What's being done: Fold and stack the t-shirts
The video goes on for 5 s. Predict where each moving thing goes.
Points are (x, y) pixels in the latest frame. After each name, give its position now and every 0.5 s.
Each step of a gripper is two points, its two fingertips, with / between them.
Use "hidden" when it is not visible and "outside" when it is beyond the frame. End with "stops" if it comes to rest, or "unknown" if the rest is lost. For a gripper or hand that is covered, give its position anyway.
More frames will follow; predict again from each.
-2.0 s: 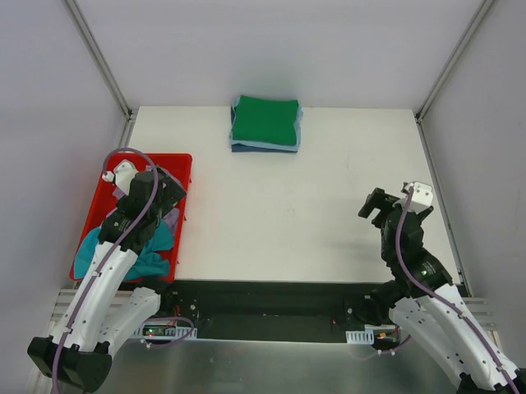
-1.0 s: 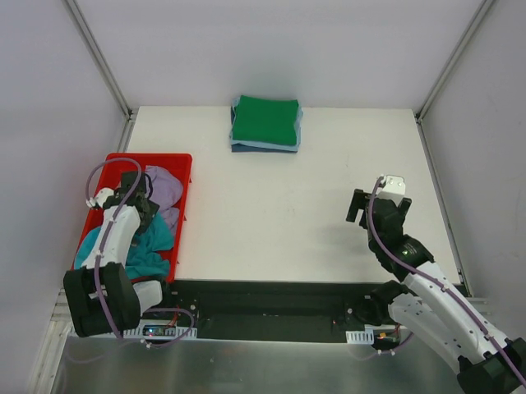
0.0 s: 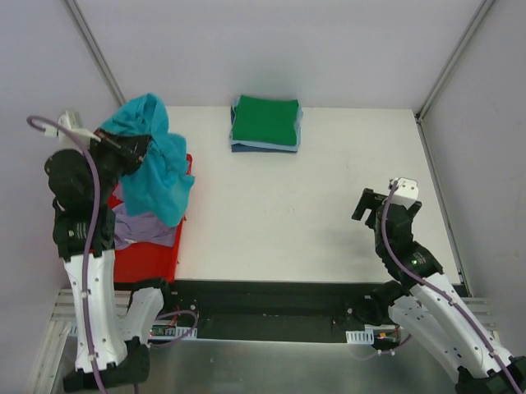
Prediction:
teal t-shirt: (151, 159) (272, 137) (311, 202) (311, 202) (311, 202) (312, 204) (298, 172) (296, 202) (294, 213) stops
robot's left gripper: (148, 136)/(149, 135) (280, 124)/(281, 125) (241, 183)/(269, 186) (235, 187)/(261, 185) (264, 174)/(282, 173) (273, 180)/(274, 180) (236, 147)/(237, 147) (217, 159)/(218, 159) (222, 186)/(248, 180) (206, 201)/(234, 193) (215, 220)/(241, 212)
robot's right gripper: (362, 200)/(393, 208) (374, 200)/(404, 210) (365, 205)/(396, 212) (327, 213)/(354, 216) (305, 189)/(328, 192) (321, 191)/(322, 192) (374, 159)/(374, 159) (393, 165)/(393, 165) (342, 171)/(363, 170) (327, 215)/(355, 219) (320, 231)/(344, 240)

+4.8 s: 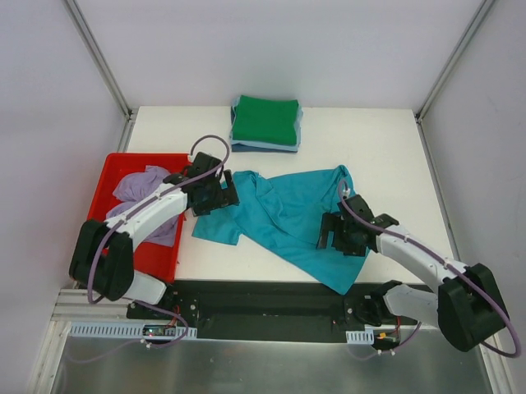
teal t-shirt: (293, 221) (295, 211) (298, 202) (300, 194) (300, 194) (300, 194) (300, 194) (300, 194) (300, 194) (304, 185) (309, 167)
robot's left gripper: (210, 211)/(237, 203) (224, 214)/(249, 205) (222, 213)/(248, 205) (210, 226)/(226, 219) (220, 223)/(221, 223) (218, 226)/(219, 226) (218, 227)/(219, 227) (218, 227)/(219, 227) (218, 227)/(219, 227) (220, 209)/(220, 209) (202, 119)/(203, 119)
robot's right gripper: (318, 247)/(344, 252) (325, 204)/(347, 216) (348, 196)/(373, 208) (365, 217)/(391, 230) (365, 220)/(392, 232) (364, 232)/(388, 248) (364, 242)/(377, 251) (362, 237)/(371, 244) (363, 243)/(369, 248) (368, 229)/(368, 229) (426, 150)/(426, 150)

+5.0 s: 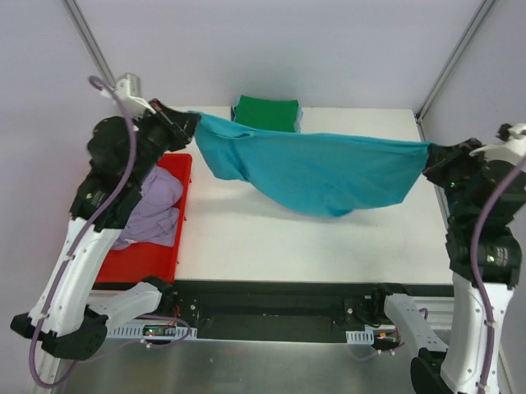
teal t-shirt: (309, 166) (325, 191) (304, 213) (283, 232) (283, 226) (283, 227) (281, 239) (281, 241) (281, 242) (282, 237) (285, 221)
robot's left gripper: (197, 114)/(198, 113) (123, 121)/(124, 122) (157, 97)/(158, 98) (236, 146)/(237, 146) (237, 146)/(238, 146) (230, 161)/(231, 161) (221, 196)/(222, 196) (219, 225)/(222, 224) (213, 224)/(239, 216) (224, 213)/(249, 204) (231, 188)/(255, 178)
robot's right gripper: (434, 146)/(434, 146) (513, 168)/(513, 168) (467, 155)/(467, 155) (378, 171)/(378, 171) (368, 163)/(368, 163) (370, 172)/(370, 172) (373, 186)/(373, 186) (374, 200)/(375, 200) (359, 202)/(385, 210) (335, 206)/(358, 214) (345, 183)/(367, 191)

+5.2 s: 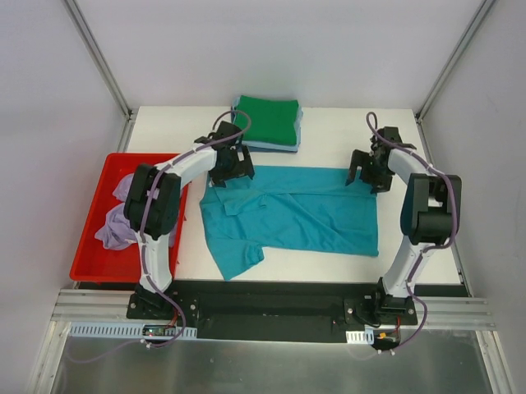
robot's left gripper: (227, 185)/(252, 178) (251, 190)/(275, 192) (262, 200)/(271, 201) (264, 203)/(270, 203) (263, 205)/(264, 205) (269, 205)/(270, 205) (258, 206)/(285, 209) (216, 260)/(243, 260) (221, 274)/(232, 274) (229, 276)/(230, 276) (233, 263)/(234, 264)
robot's right gripper: (348, 184)/(372, 191) (353, 207)/(378, 214) (351, 212)/(376, 221) (351, 214)/(376, 222) (353, 215)/(377, 224) (354, 216)/(379, 225) (363, 211)/(387, 223) (374, 210)/(397, 226) (373, 213)/(396, 230) (380, 223)/(402, 243) (368, 243)/(382, 260)

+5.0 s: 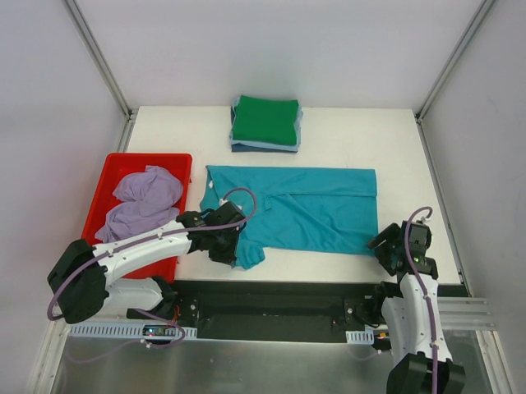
teal t-shirt: (288, 212) (288, 211) (290, 206) (291, 199) (292, 195) (291, 192) (291, 193) (292, 198) (287, 209) (283, 219) (282, 218)
robot's left gripper: (233, 263)/(235, 263) (233, 254)/(235, 254) (231, 233)/(232, 233) (226, 193)/(228, 193) (226, 175)/(227, 175) (215, 173)/(237, 170) (237, 182)/(263, 177) (245, 189)/(269, 181) (243, 177)/(267, 170) (279, 193)/(306, 204) (313, 254)/(330, 277)
robot's right gripper: (368, 244)/(380, 260) (369, 253)/(371, 256) (367, 246)/(367, 246) (371, 221)/(371, 221) (372, 199)/(372, 199) (362, 181)/(373, 190) (334, 163)/(356, 172) (329, 193)/(351, 202) (311, 234)/(335, 240) (343, 236)/(366, 252) (341, 242)/(355, 254)

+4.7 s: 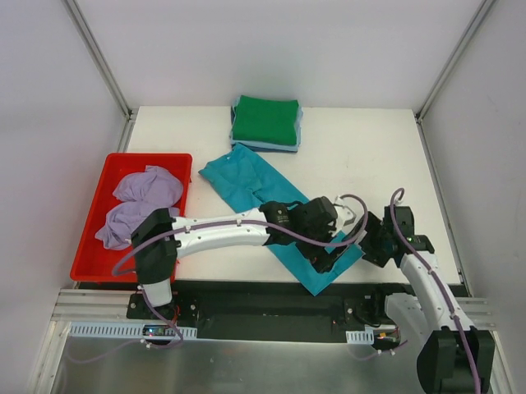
teal t-shirt: (283, 219) (281, 218) (280, 214) (279, 214) (278, 213) (273, 208) (263, 199) (261, 195) stops
robot's left gripper: (311, 243)/(330, 267) (316, 257)/(333, 279) (326, 254)/(340, 272) (323, 267)/(335, 286) (331, 271)/(331, 272) (324, 261)/(324, 262) (277, 229)/(278, 230) (248, 204)/(249, 205) (230, 201)/(254, 202) (246, 200)/(272, 202) (253, 205)/(277, 206)
robot's right gripper: (344, 240)/(363, 256) (342, 237)/(346, 241) (346, 225)/(348, 228) (347, 225)/(350, 228) (350, 225)/(352, 227) (348, 216)/(348, 216) (315, 183)/(315, 183) (292, 170)/(292, 170) (270, 156)/(292, 163) (277, 176)/(300, 182) (283, 191)/(304, 199)

